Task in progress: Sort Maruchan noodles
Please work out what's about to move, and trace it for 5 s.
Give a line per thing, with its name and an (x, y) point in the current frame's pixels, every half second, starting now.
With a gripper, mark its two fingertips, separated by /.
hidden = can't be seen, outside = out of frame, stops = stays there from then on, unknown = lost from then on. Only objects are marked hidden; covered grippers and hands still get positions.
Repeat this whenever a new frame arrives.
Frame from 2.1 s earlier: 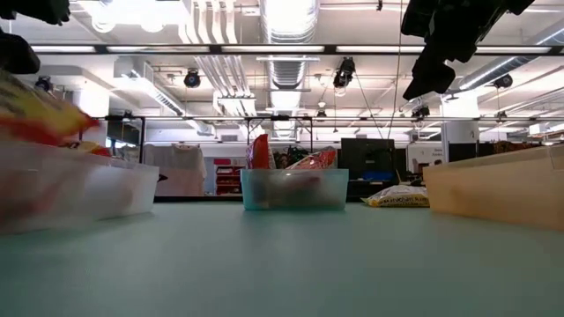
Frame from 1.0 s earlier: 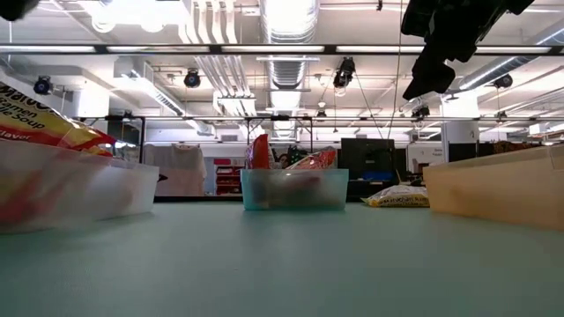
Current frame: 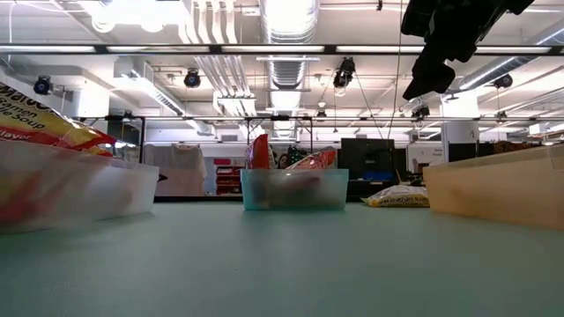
red and yellow ramen packet: (44, 125) (56, 128) (112, 140) (141, 143) (130, 145) (119, 147) (63, 142) (49, 139) stops
translucent white plastic bin: (70, 186) (74, 186) (92, 185) (109, 183) (107, 183) (104, 183) (79, 186) stops
yellow Maruchan ramen packet: hidden hidden (72, 208) (126, 206) (126, 206) (126, 206) (126, 206) (126, 206) (129, 206) (157, 206) (254, 202)
robot's left gripper: outside outside (87, 176)/(97, 168) (81, 160)/(85, 153) (117, 143)/(121, 142) (33, 162)/(30, 166) outside outside (83, 125)/(69, 116) (128, 175)/(117, 181) (228, 175)/(228, 183)

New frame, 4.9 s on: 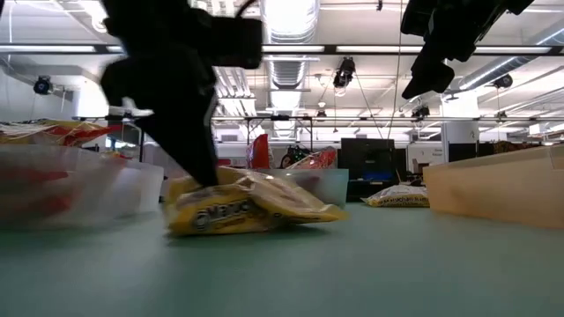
yellow Maruchan ramen packet: (249, 203) (271, 200) (279, 199) (279, 199) (277, 199) (275, 198) (278, 199) (293, 199) stops
robot's left gripper: (212, 176)/(211, 183) (252, 163)/(253, 170) (217, 140)/(222, 133) (226, 165)/(240, 144) (240, 196)/(257, 180) (245, 195)/(255, 185) (250, 196)/(256, 182) (273, 181)/(277, 168) (250, 190)/(249, 180) (254, 194)/(248, 187) (259, 209)/(254, 204)
robot's right gripper: (412, 71)/(403, 94) (412, 71)/(403, 94) (412, 71)/(403, 94) (412, 71)/(403, 94) (411, 71)/(403, 94) (411, 70)/(403, 94) (391, 55)/(387, 82) (369, 28)/(367, 59) (353, 73)/(365, 102) (334, 117)/(352, 150) (321, 153)/(343, 188)

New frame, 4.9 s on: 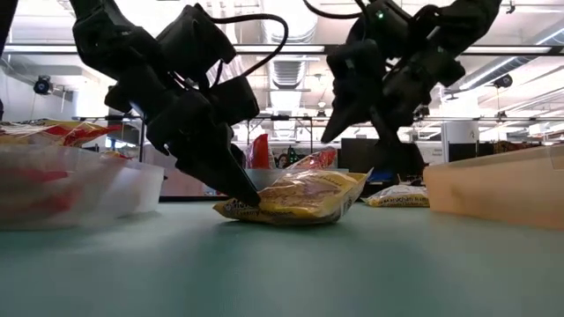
yellow Maruchan ramen packet: (294, 198) (294, 197) (295, 196) (298, 190) (299, 185) (312, 158) (356, 142) (415, 143) (474, 144) (487, 151) (484, 160)
robot's left gripper: (259, 209)/(254, 204) (259, 209)/(254, 205) (268, 200)/(267, 197) (270, 197)/(272, 191) (263, 167)/(265, 154) (216, 169)/(218, 152) (222, 161)/(229, 147) (226, 158)/(234, 145) stops
robot's right gripper: (323, 142)/(344, 178) (304, 164)/(326, 203) (296, 166)/(315, 208) (299, 174)/(310, 199) (303, 178)/(308, 193) (307, 147)/(310, 162) (378, 111)/(380, 120) (467, 102)/(460, 106) (494, 136)/(485, 136) (495, 129)/(487, 129) (465, 105)/(467, 109)

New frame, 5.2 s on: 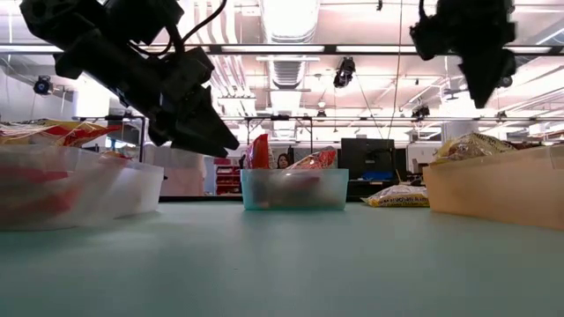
yellow Maruchan ramen packet: hidden hidden hidden hidden hidden (458, 223) (458, 223) (458, 225) (380, 216) (336, 212) (335, 210)
robot's left gripper: (226, 155)/(236, 147) (226, 151)/(236, 146) (225, 152)/(235, 148) (225, 152)/(235, 148) (225, 152)/(235, 148) (226, 153)/(235, 148) (239, 145)/(244, 127) (244, 156)/(248, 129) (247, 149)/(248, 117) (259, 174)/(267, 142) (267, 190)/(278, 162)
robot's right gripper: (473, 99)/(476, 107) outside outside outside outside (437, 63)/(414, 84) outside/(562, 110) outside (438, 192)/(425, 189) (427, 137)/(412, 146) (391, 182)/(386, 179)

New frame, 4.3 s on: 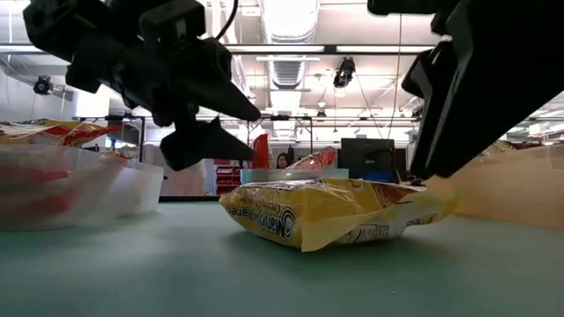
yellow Maruchan ramen packet: (336, 212) (335, 211) (335, 209) (335, 208) (324, 205) (314, 203) (320, 196) (325, 183) (325, 158) (325, 138) (331, 118)
robot's left gripper: (252, 153)/(256, 120) (268, 189)/(278, 159) (267, 191)/(279, 162) (264, 192)/(278, 158) (266, 186)/(283, 145) (261, 202)/(280, 164) (285, 205)/(303, 172) (299, 181)/(307, 162) (299, 156)/(304, 140) (300, 136)/(303, 122) (310, 110)/(311, 94)
robot's right gripper: (434, 165)/(419, 169) (388, 149)/(383, 151) (394, 211)/(388, 203) (398, 218)/(391, 208) (386, 219)/(381, 207) (370, 226)/(366, 212) (373, 219)/(368, 206) (376, 107)/(374, 110) (381, 95)/(390, 103) (337, 77)/(354, 100) (326, 63)/(343, 91)

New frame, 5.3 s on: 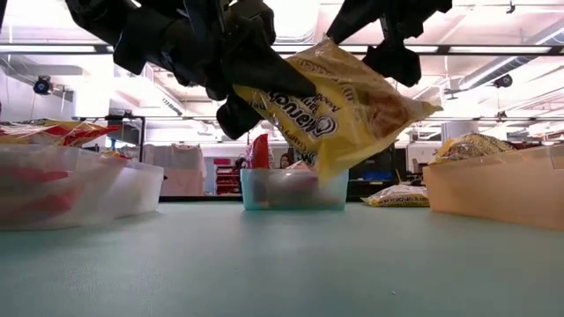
yellow Maruchan ramen packet: (483, 164) (483, 164) (483, 164) (483, 164) (483, 164) (483, 164) (483, 164) (483, 166) (483, 171) (483, 176) (483, 176)
yellow Maruchan ramen packet: (335, 107) (333, 107) (341, 85) (350, 59) (350, 59) (353, 62) (386, 97) (458, 95) (497, 121) (495, 150) (495, 150)
robot's left gripper: (310, 109)/(311, 94) (307, 112)/(309, 97) (315, 82)/(316, 67) (325, 64)/(328, 49) (325, 64)/(328, 49) (325, 64)/(328, 44) (300, 77)/(302, 57) (292, 76)/(295, 58) (291, 80)/(295, 64) (289, 87)/(295, 75) (290, 91)/(299, 81)
robot's right gripper: (324, 49)/(340, 83) (325, 38)/(338, 74) (338, 35)/(345, 75) (338, 25)/(339, 63) (338, 33)/(339, 56) (339, 38)/(340, 56) (367, 75)/(368, 88) (450, 77)/(447, 83) (495, 108)/(489, 108) (484, 102)/(478, 97) (416, 102)/(423, 94)

